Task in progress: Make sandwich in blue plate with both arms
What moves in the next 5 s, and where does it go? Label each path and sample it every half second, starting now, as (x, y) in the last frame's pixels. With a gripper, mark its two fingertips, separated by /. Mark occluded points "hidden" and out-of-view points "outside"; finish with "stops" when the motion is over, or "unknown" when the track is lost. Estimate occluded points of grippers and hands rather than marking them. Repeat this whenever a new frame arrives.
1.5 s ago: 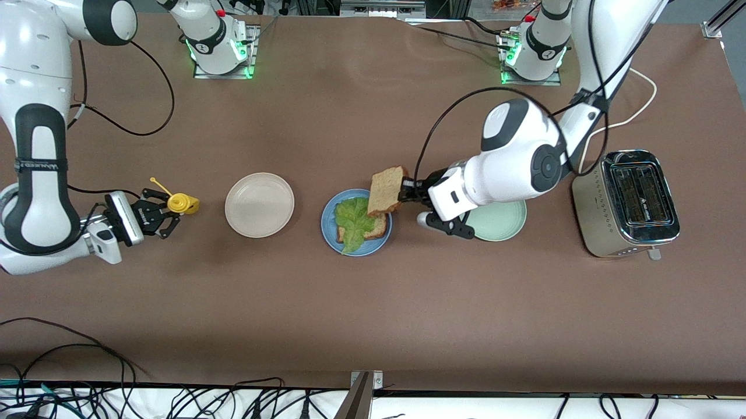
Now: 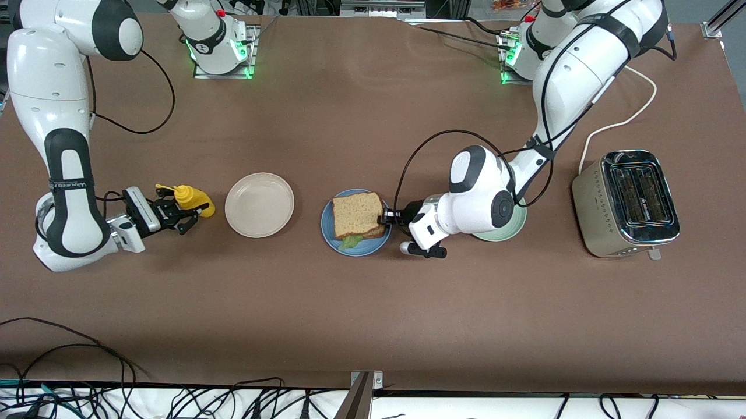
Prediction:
robot's left gripper: (378, 220)/(380, 221) (378, 217)/(392, 220) (397, 210)/(425, 218) (493, 169)/(527, 183) (577, 135)/(622, 148) (613, 109)/(665, 120) (613, 110)/(663, 121) (616, 111)/(667, 121) stops
robot's right gripper: (207, 203)/(200, 193) (198, 209)/(183, 183) (187, 209)/(172, 182) (168, 204)/(151, 174) (146, 203)/(131, 169) (146, 202)/(139, 166) (139, 212)/(146, 178) (116, 203)/(148, 179) (99, 162)/(140, 157) (74, 138)/(118, 140) (54, 135)/(99, 137)

